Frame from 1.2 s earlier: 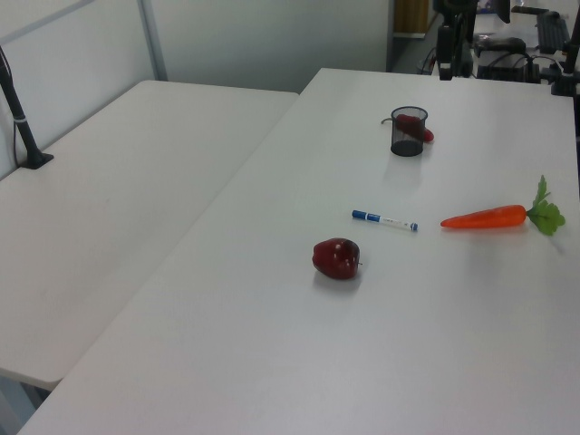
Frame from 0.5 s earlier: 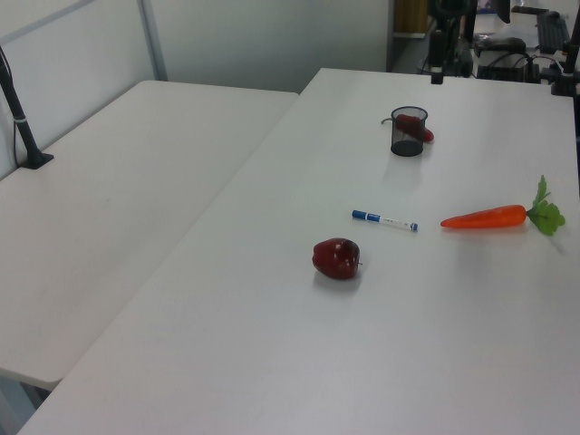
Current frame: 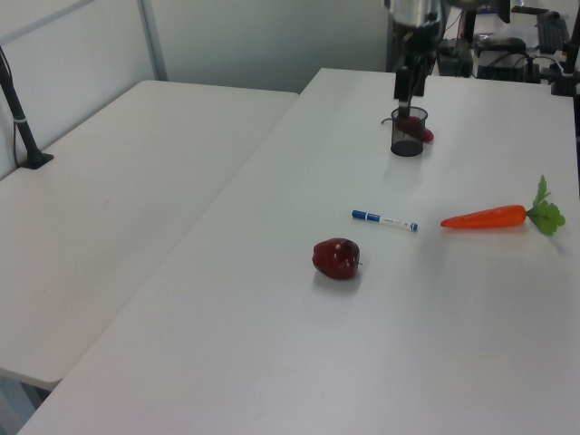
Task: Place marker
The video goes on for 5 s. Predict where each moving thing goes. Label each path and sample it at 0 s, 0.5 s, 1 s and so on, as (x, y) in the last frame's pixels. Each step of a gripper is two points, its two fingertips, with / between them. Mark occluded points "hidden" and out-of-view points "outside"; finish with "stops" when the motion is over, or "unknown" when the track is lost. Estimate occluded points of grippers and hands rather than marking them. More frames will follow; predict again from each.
blue and white marker: (384, 220) (384, 220) (384, 220) (384, 220) (387, 218) (387, 217) (385, 211) (387, 182) (394, 142) (396, 106) (396, 77)
gripper: (417, 98)/(403, 117) (395, 146)/(383, 166) (388, 185)/(378, 207) (380, 204)/(373, 219) (378, 210)/(373, 219) (376, 214)/(374, 218) (375, 212)/(373, 216) (376, 181)/(374, 185) (381, 138)/(378, 142) (391, 94)/(386, 97) (389, 67)/(384, 69)

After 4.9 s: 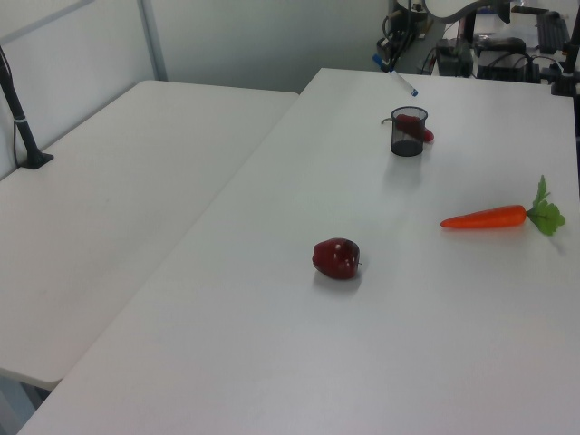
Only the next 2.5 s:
blue and white marker: (395, 75) (398, 89) (401, 102) (405, 125) stops
gripper: (388, 68)/(384, 70) (392, 82)/(388, 85) (394, 93)/(390, 96) (398, 90)/(385, 98) (385, 86)/(365, 101) (396, 83)/(379, 103)

